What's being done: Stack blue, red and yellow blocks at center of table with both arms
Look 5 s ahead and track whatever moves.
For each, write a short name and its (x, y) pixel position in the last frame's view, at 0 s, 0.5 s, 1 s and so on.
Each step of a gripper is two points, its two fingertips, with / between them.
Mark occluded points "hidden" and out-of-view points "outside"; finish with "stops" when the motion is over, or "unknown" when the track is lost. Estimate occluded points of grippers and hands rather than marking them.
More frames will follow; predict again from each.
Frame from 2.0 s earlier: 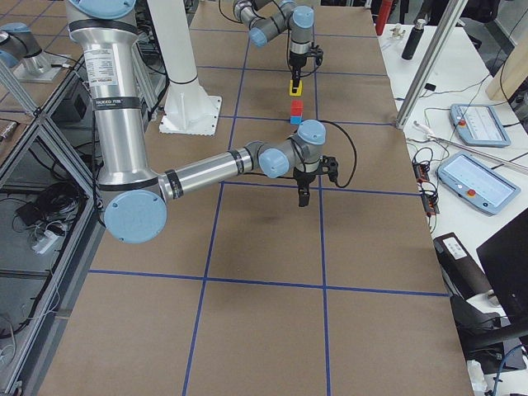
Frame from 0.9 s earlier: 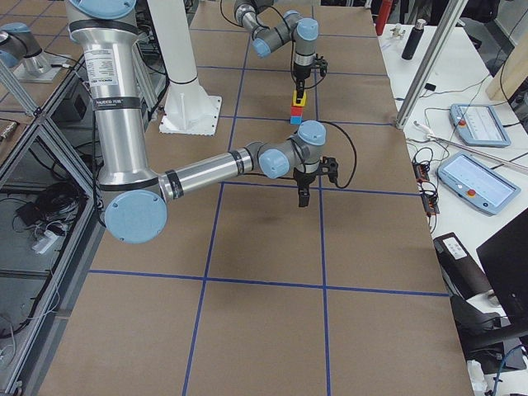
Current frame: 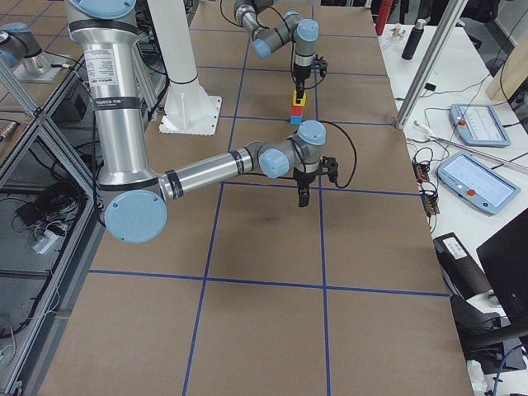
robot's left gripper: (298, 95)/(299, 102) (298, 96)/(298, 102) (298, 96)/(298, 102) (298, 96)/(298, 102) (298, 96)/(298, 103) (298, 96)/(298, 103) (297, 96)/(298, 103) (298, 95)/(298, 104) (298, 92)/(298, 103) (299, 65)/(298, 75) (304, 25)/(299, 33)

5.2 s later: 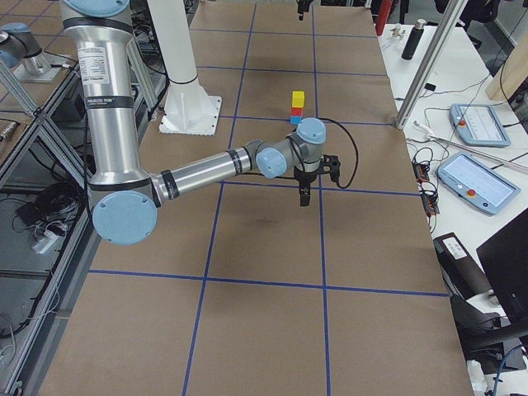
robot's left gripper: (307, 11)/(302, 19) outside/(306, 7) outside/(307, 1) outside outside outside outside outside outside stops
robot's right gripper: (302, 184)/(303, 205) (301, 193)/(301, 216) (302, 202)/(303, 227) (307, 208)/(307, 234) (310, 207)/(309, 233) (310, 206)/(310, 232) (310, 206)/(310, 232) (306, 212)/(306, 238) (302, 225)/(306, 250) stops

